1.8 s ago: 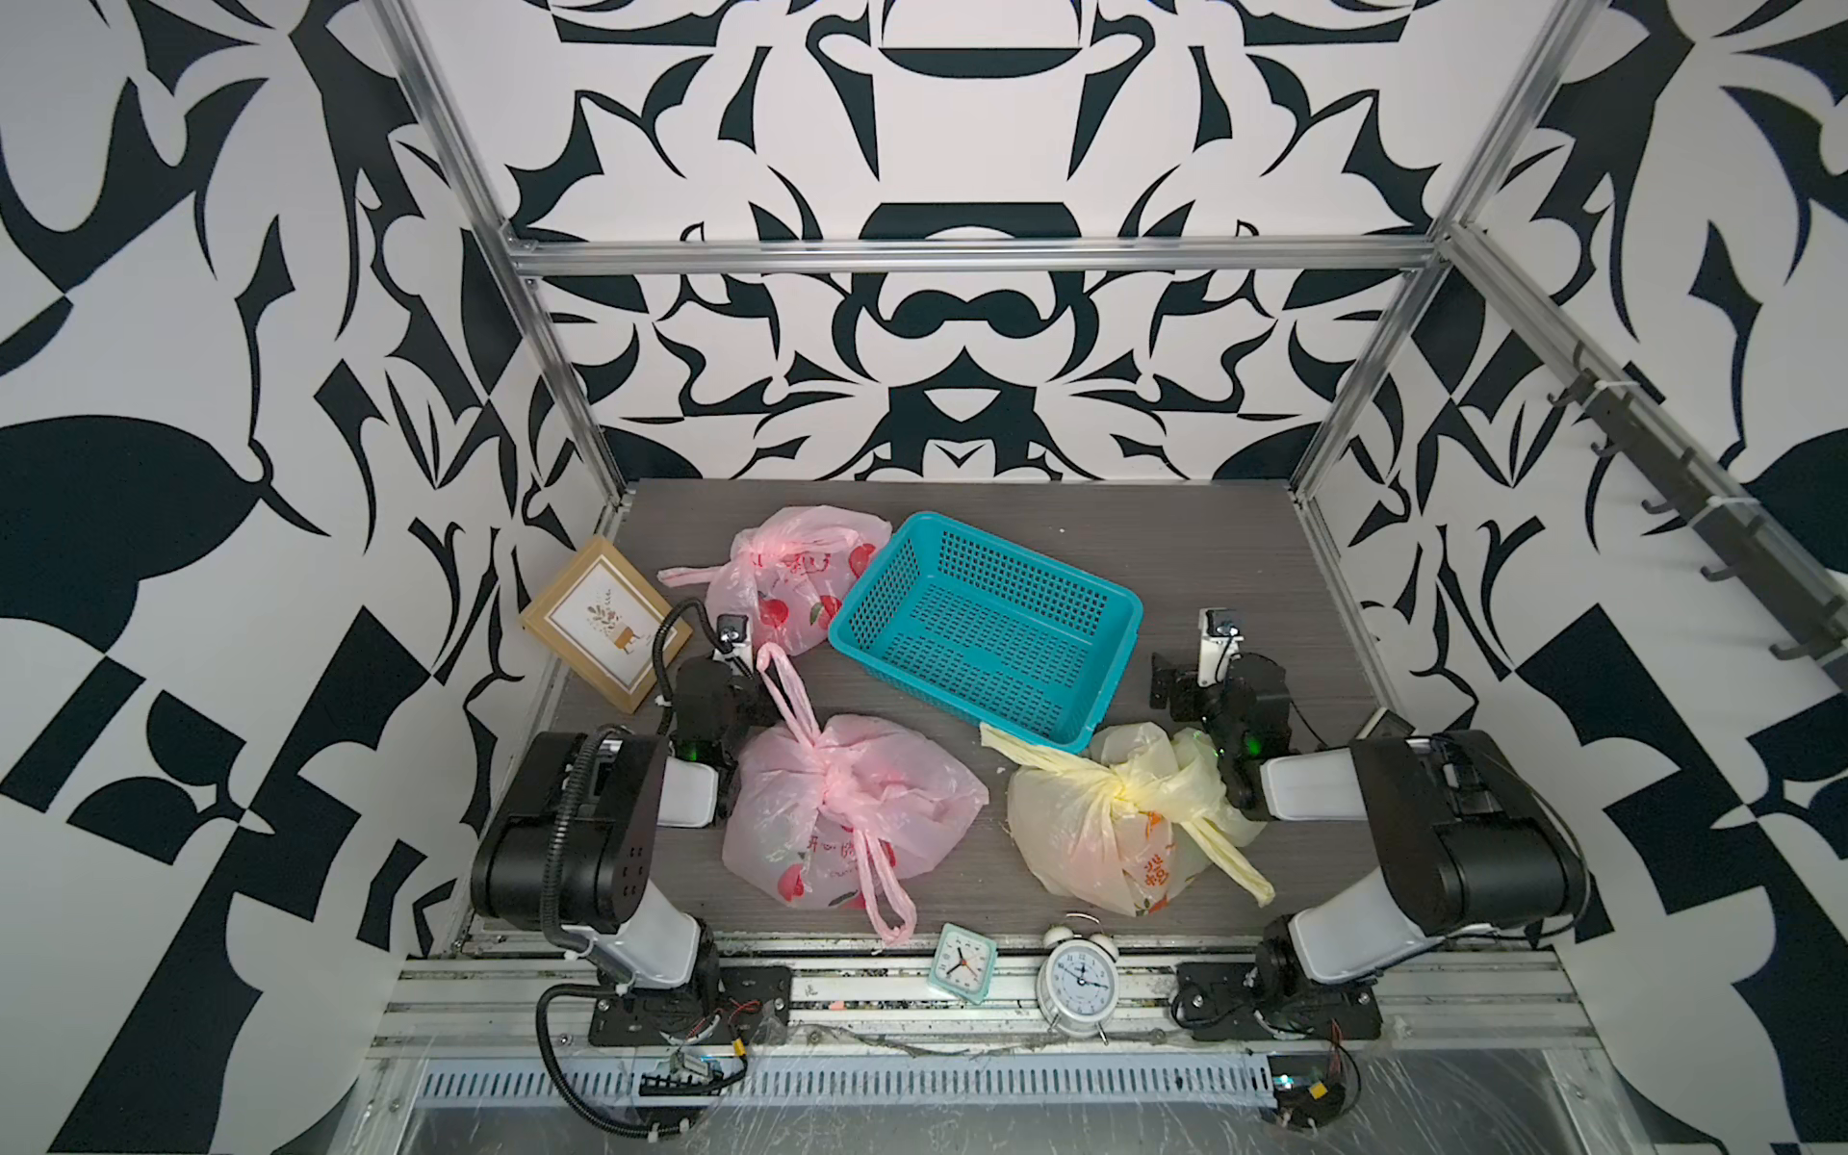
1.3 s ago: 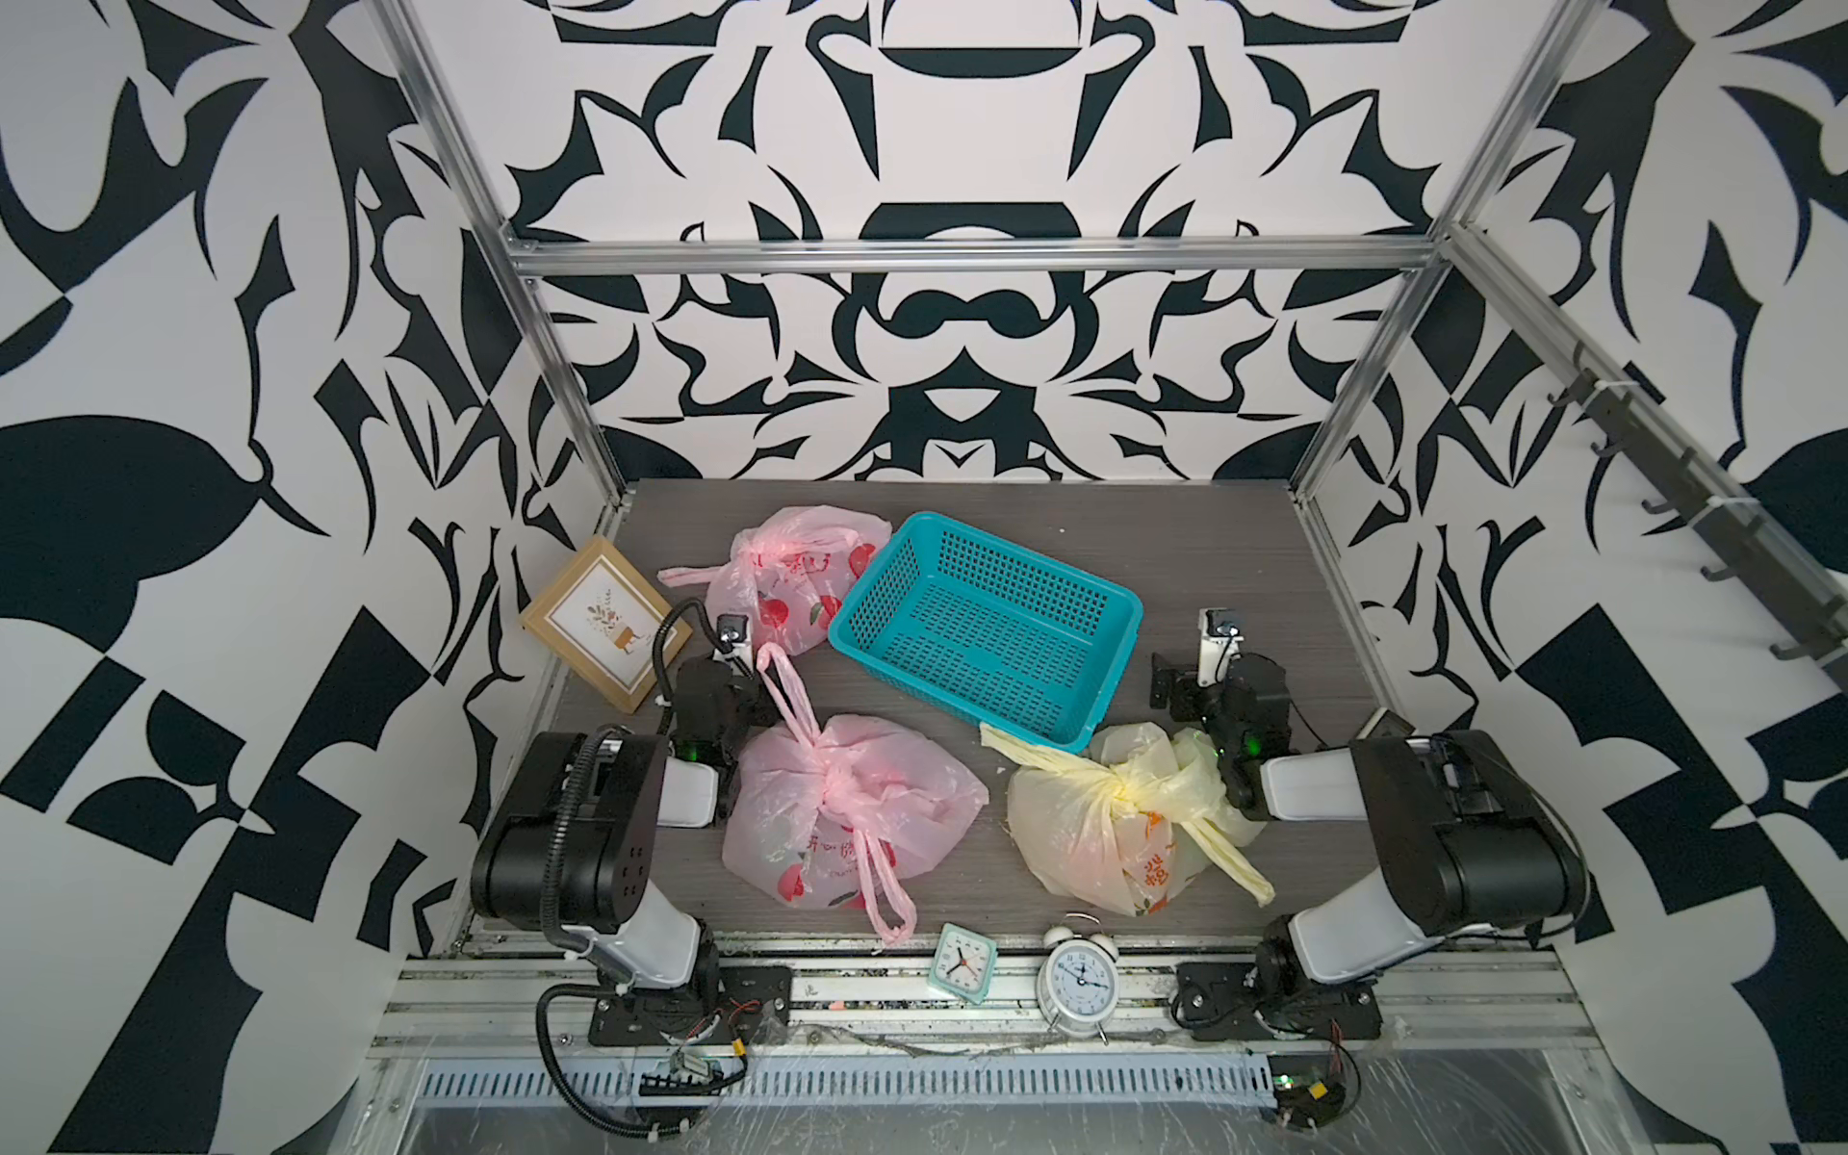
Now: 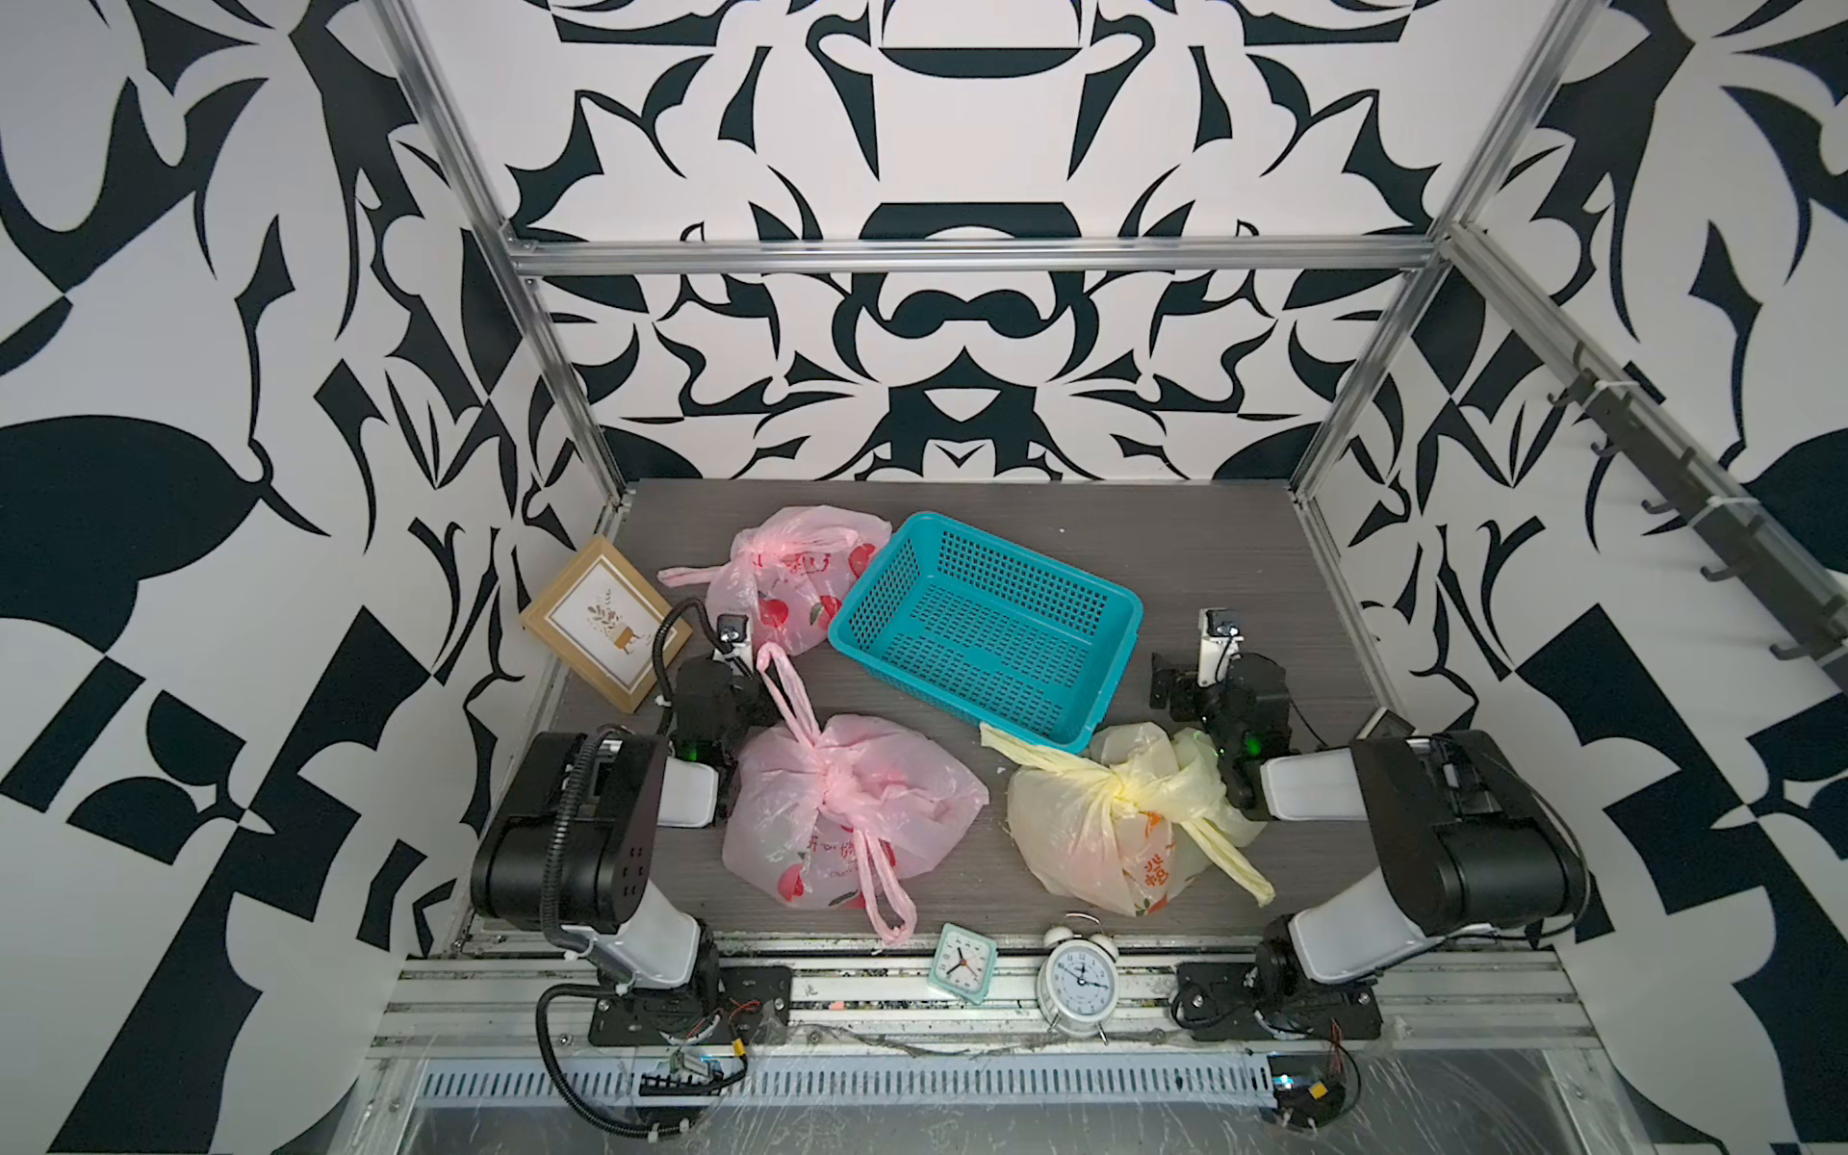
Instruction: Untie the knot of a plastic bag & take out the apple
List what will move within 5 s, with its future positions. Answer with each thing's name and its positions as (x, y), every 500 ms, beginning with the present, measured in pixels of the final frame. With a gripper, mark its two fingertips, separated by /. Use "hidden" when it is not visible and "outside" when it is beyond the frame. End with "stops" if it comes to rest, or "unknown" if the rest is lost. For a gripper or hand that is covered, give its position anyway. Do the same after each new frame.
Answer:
teal plastic basket: (985, 627) (985, 627) (985, 627) (985, 627) (985, 627) (1004, 620) (1051, 604) (1073, 589) stops
robot's left gripper: (716, 653)/(786, 658) (716, 652)/(780, 655) (658, 556)/(727, 552) (790, 578)/(849, 589) (813, 630)/(868, 638) (814, 633)/(869, 641) (813, 633)/(869, 642) (812, 632)/(869, 642) (811, 623)/(869, 631) (785, 621)/(848, 628) (771, 636)/(838, 642)
robot's right gripper: (1158, 658)/(1227, 656) (1158, 658)/(1227, 656) (1181, 632)/(1221, 630) (1164, 595)/(1201, 597) (1122, 634)/(1150, 640) (1119, 616)/(1121, 617) (1181, 594)/(1187, 597) (1214, 585)/(1219, 589) (1066, 598)/(1085, 593) (900, 805)/(910, 781) (855, 828)/(867, 801)

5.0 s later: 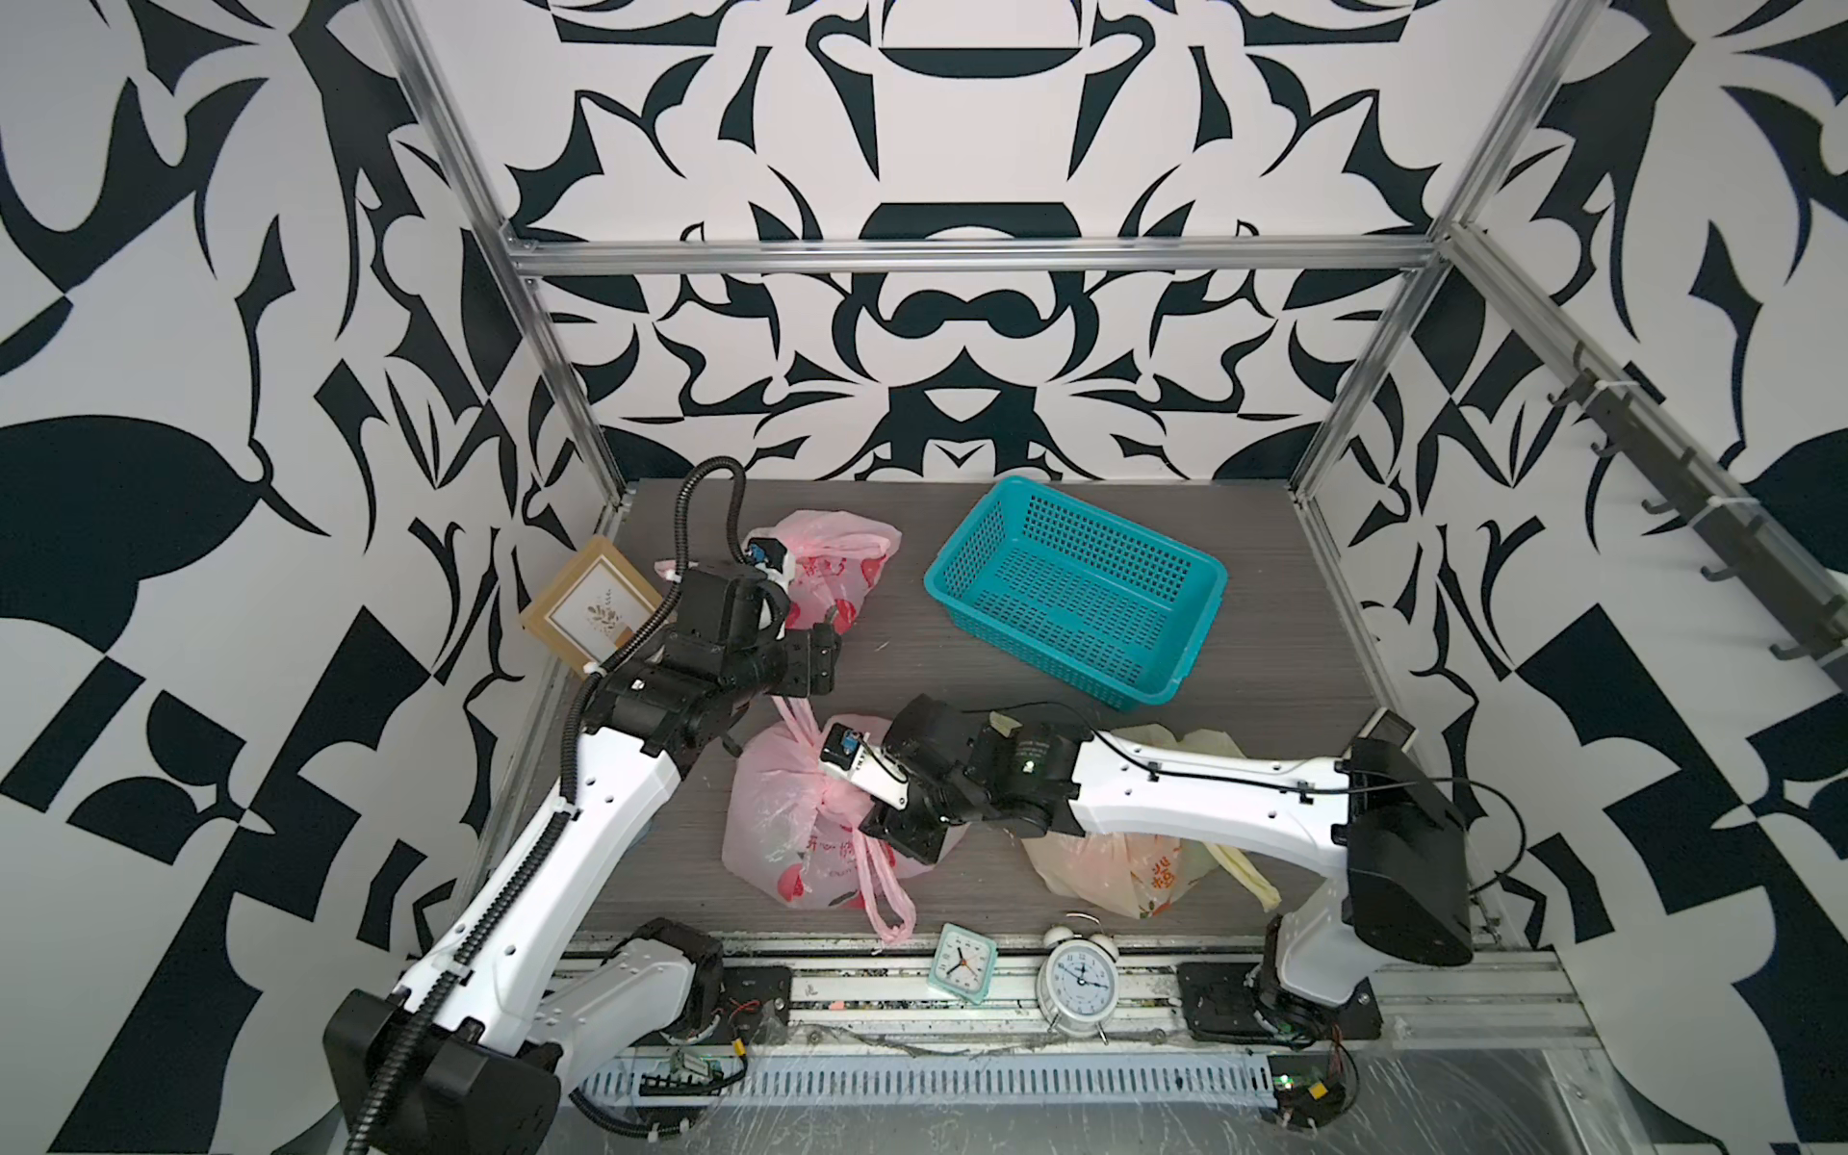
pink plastic bag: (846, 806) (837, 803) (898, 736) stops
robot's left gripper: (771, 636)/(838, 642) (750, 643)/(819, 648) (774, 650)/(817, 655) (844, 675)/(881, 689) (868, 689)/(872, 690) (812, 650)/(813, 650) (754, 653)/(755, 653) (765, 648)/(767, 648) (776, 646)/(779, 646) stops
robot's right gripper: (855, 828)/(867, 801) (850, 791)/(850, 791) (922, 692)/(922, 691) (913, 705)/(913, 705) (913, 704)/(913, 704) (970, 674)/(970, 674) (1037, 721)/(1037, 721) (1010, 731)/(1020, 724) (927, 653)/(950, 631) (909, 671)/(930, 652) (894, 667)/(901, 662)

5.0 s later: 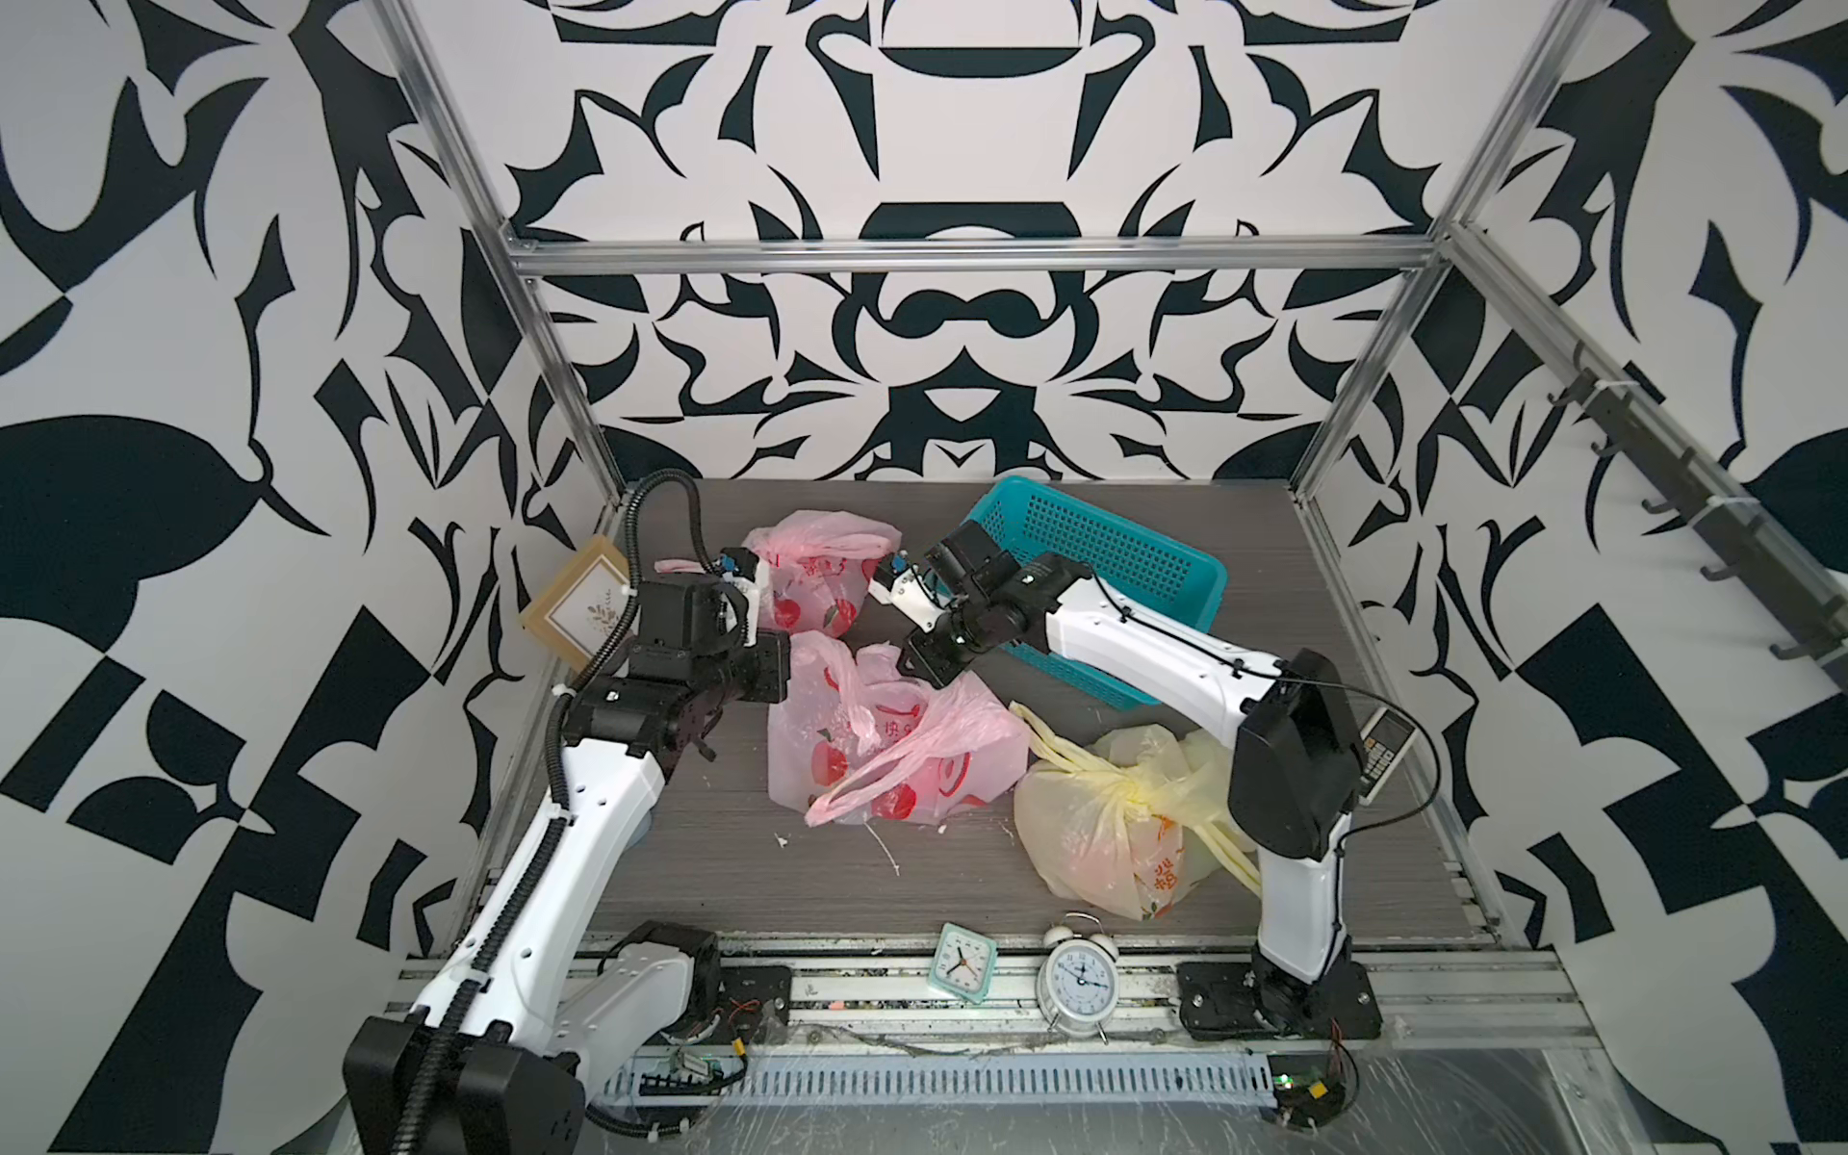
pink plastic bag: (889, 736) (886, 728) (886, 724) (887, 723) (891, 727) (892, 728) (888, 728) (884, 720) (881, 710) (902, 687) (912, 677)
robot's left gripper: (785, 646)/(788, 646) (797, 611)/(800, 611) (781, 564)/(828, 568) (819, 649)/(867, 662) (849, 680)/(895, 691) (850, 654)/(903, 660) (864, 666)/(881, 666) (815, 663)/(817, 663) (797, 654)/(799, 654) (745, 672)/(753, 671) (689, 688)/(726, 684)
robot's right gripper: (894, 667)/(901, 662) (902, 667)/(902, 667) (907, 683)/(907, 683) (911, 689)/(911, 689) (915, 680)/(915, 680) (914, 680)/(914, 680) (913, 683)/(913, 683) (922, 666)/(922, 666) (940, 619)/(940, 619) (959, 617)/(960, 617) (1009, 609)/(1009, 609)

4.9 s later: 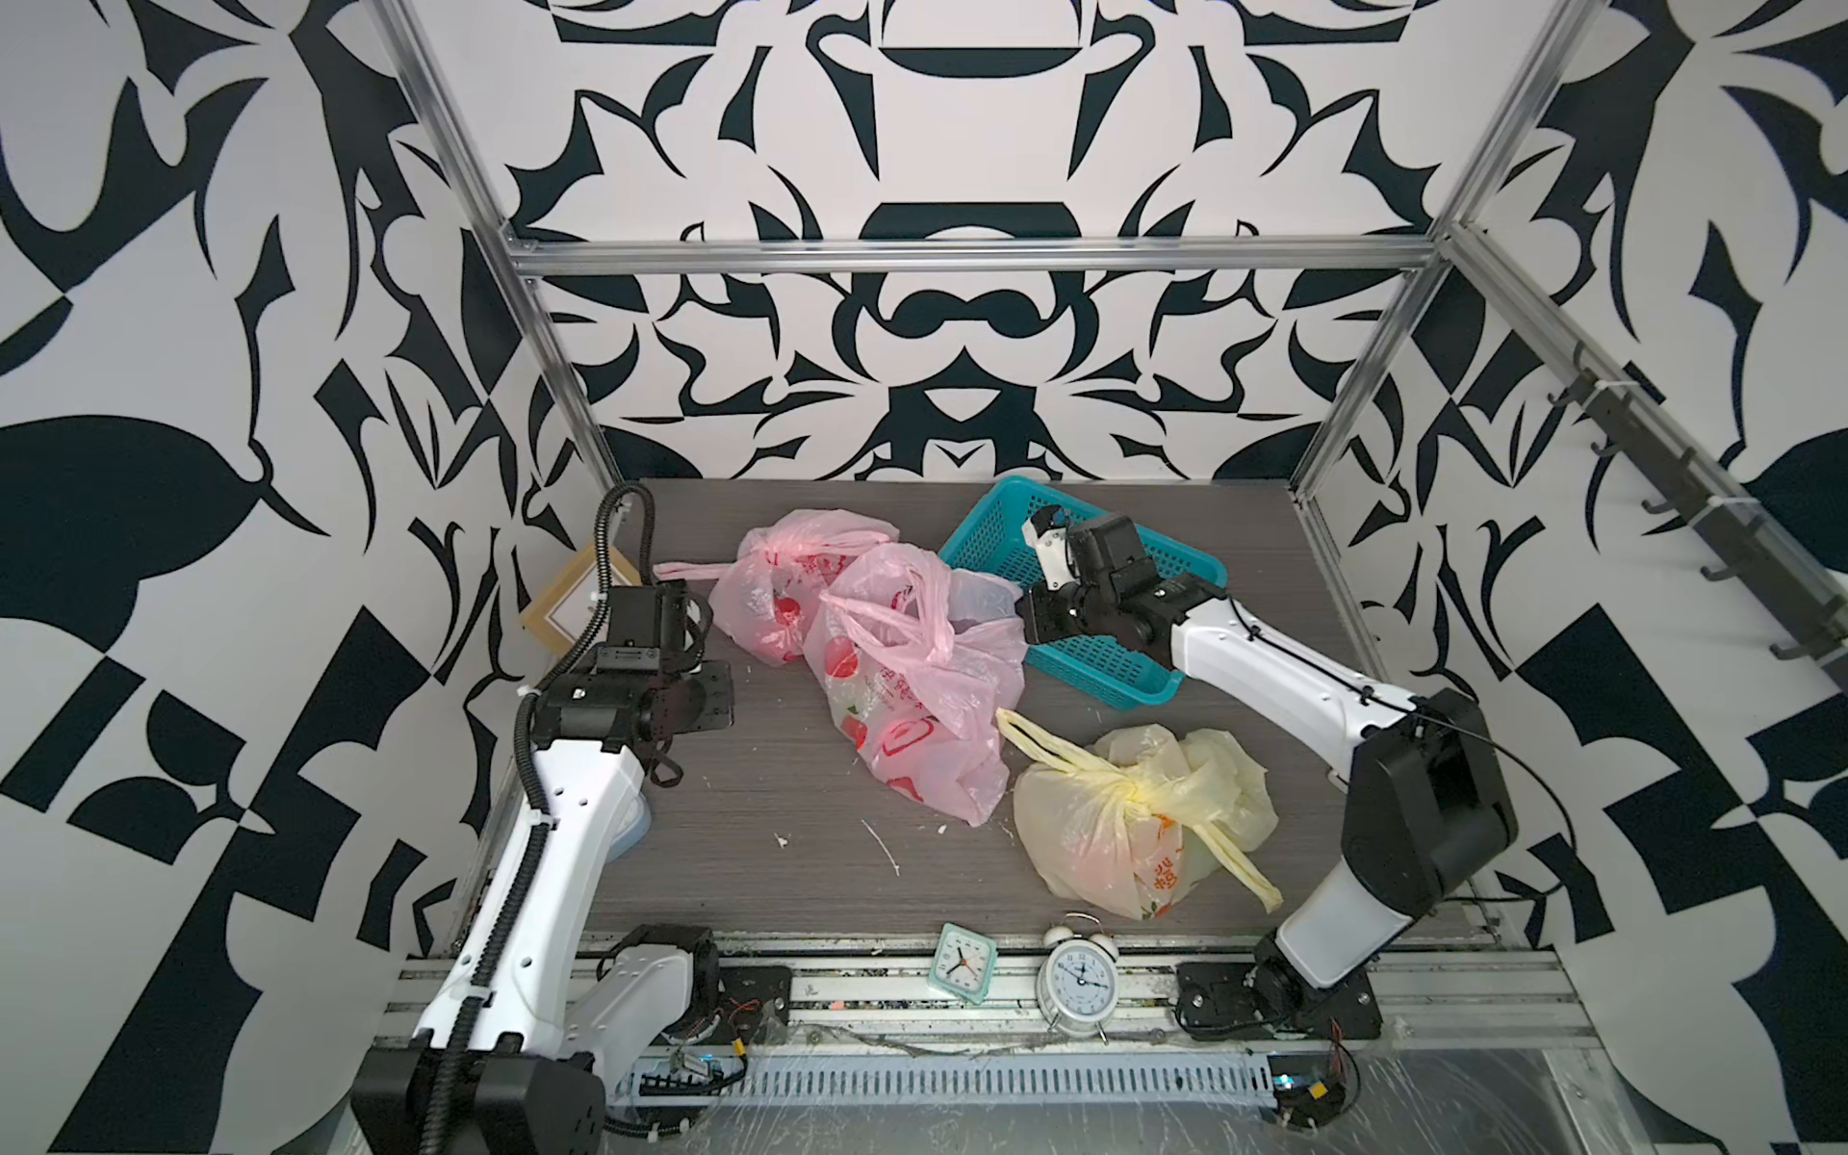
pink plastic bag: (915, 673) (901, 692) (890, 710) (891, 720) (889, 696) (881, 699) (875, 705) (865, 718) (873, 727) (895, 732) (905, 741)
robot's left gripper: (695, 693)/(712, 691) (725, 674)/(780, 665) (826, 667)/(875, 667) (857, 659)/(860, 659) (764, 659)/(766, 659) (699, 698)/(701, 698) (715, 683)/(786, 689) (738, 603)/(816, 619) (748, 579)/(822, 598) (797, 657)/(855, 674) (835, 715)/(889, 727)
robot's right gripper: (1015, 606)/(1015, 606) (960, 644)/(960, 644) (934, 650)/(934, 650) (914, 670)/(914, 670) (982, 617)/(982, 617) (1025, 601)/(1025, 601) (988, 605)/(1007, 598) (960, 666)/(989, 646) (964, 664)/(1014, 632) (957, 588)/(1003, 547) (896, 581)/(936, 543)

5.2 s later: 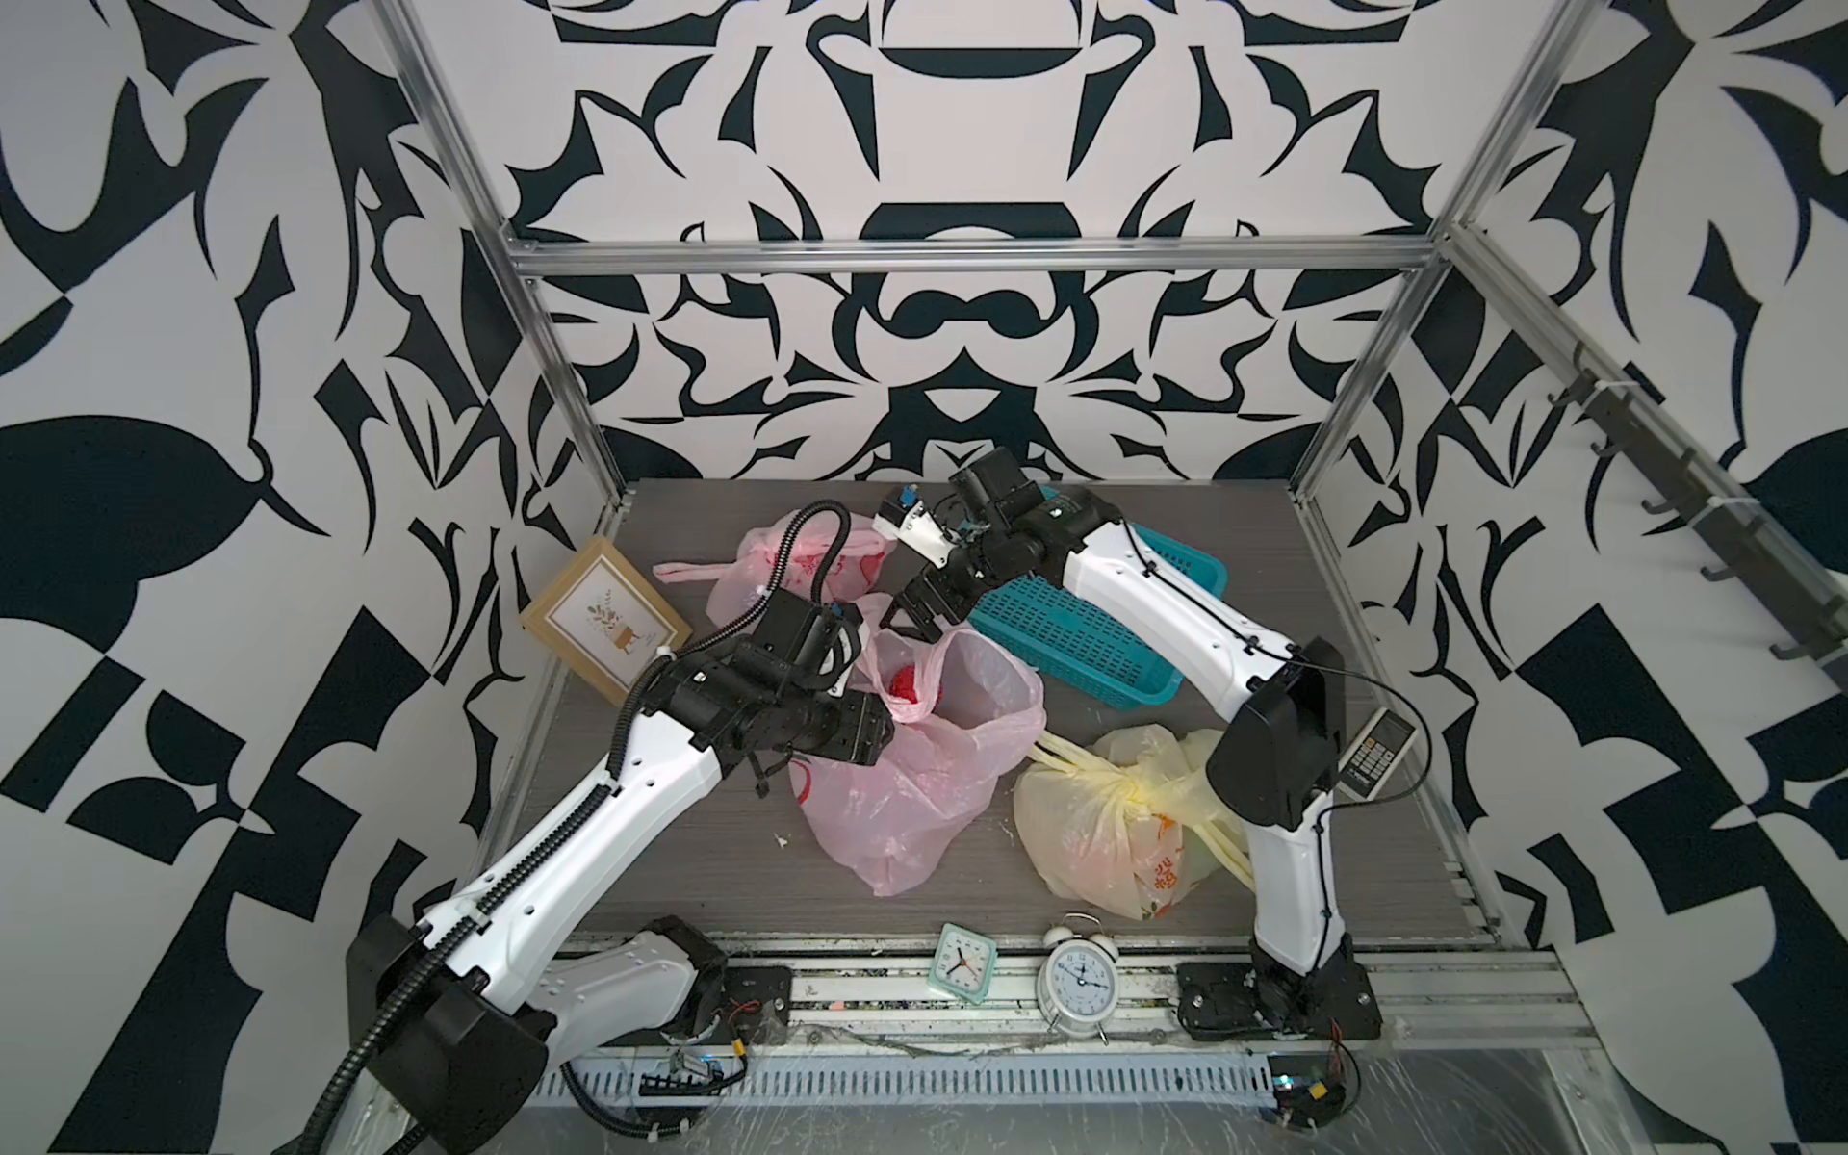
pink plastic bag: (910, 745) (904, 745) (895, 745) (904, 722) (907, 735) (910, 744) (900, 731) (886, 703) (879, 715) stops
robot's left gripper: (838, 722)/(893, 734) (838, 743)/(892, 754) (863, 761)/(878, 764) (820, 681)/(825, 682) (821, 674)/(880, 686) (841, 728)/(910, 740) (834, 727)/(836, 728) (763, 689)/(765, 690) (748, 723)/(752, 724) (765, 729)/(777, 731) (758, 710)/(797, 714)
robot's right gripper: (880, 623)/(916, 577) (896, 635)/(914, 603) (932, 602)/(932, 602) (976, 605)/(976, 605) (966, 633)/(966, 633) (948, 655)/(948, 655) (957, 655)/(957, 655) (1005, 688)/(1005, 688) (993, 698)/(1001, 696) (888, 667)/(908, 649) (858, 803)/(870, 794)

